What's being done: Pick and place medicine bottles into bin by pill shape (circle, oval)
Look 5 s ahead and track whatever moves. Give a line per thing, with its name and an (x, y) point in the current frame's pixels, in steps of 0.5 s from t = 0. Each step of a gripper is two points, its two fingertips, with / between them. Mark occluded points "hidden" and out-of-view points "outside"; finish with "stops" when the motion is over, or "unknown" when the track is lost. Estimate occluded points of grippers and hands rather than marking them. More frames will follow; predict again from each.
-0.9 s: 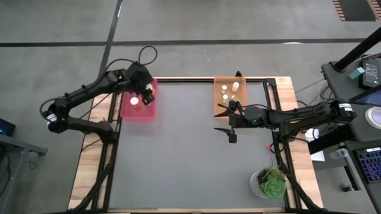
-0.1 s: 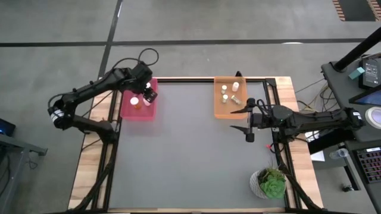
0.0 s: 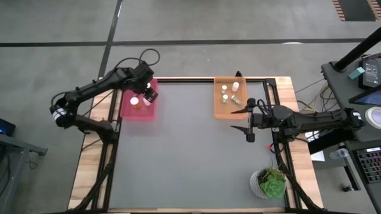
robot's left gripper: (145, 88)/(150, 92) (140, 90)/(146, 94) (137, 86)/(143, 90) (137, 82)/(144, 85) (138, 85)/(145, 88) (139, 87)/(145, 90) (139, 89)/(145, 92) (139, 90)/(145, 93) (139, 91)/(146, 94) (137, 83)/(146, 88) (157, 110)/(158, 122)

